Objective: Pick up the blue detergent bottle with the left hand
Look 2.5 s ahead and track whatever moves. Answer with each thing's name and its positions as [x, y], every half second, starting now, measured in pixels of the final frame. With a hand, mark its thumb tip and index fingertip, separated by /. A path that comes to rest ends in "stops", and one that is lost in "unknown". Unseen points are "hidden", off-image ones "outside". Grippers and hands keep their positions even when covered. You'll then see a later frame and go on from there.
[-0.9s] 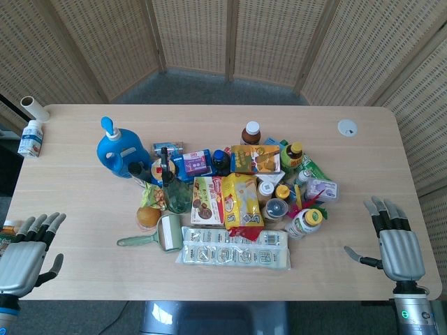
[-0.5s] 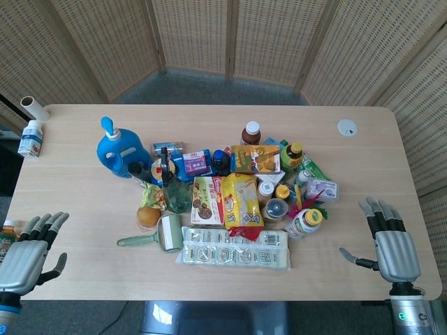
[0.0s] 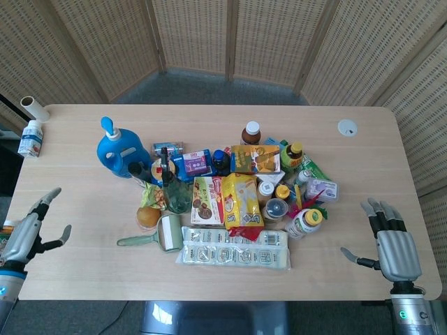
blue detergent bottle: [122, 151] [122, 151] [122, 151] [118, 162] [98, 167] [58, 144]
small dark bottle with black cap: [142, 174] [142, 174] [142, 174] [138, 187] [132, 197] [129, 198]
left robot hand: [69, 225]/[60, 188] [89, 193]/[77, 162] [107, 170]/[94, 142] [111, 166]/[102, 144] [89, 162]/[84, 140] [41, 146]/[34, 112]
right robot hand: [342, 248]/[361, 202] [354, 251]/[377, 207] [368, 254]/[395, 212] [375, 256]/[405, 214] [369, 254]/[397, 212] [365, 255]/[392, 212]

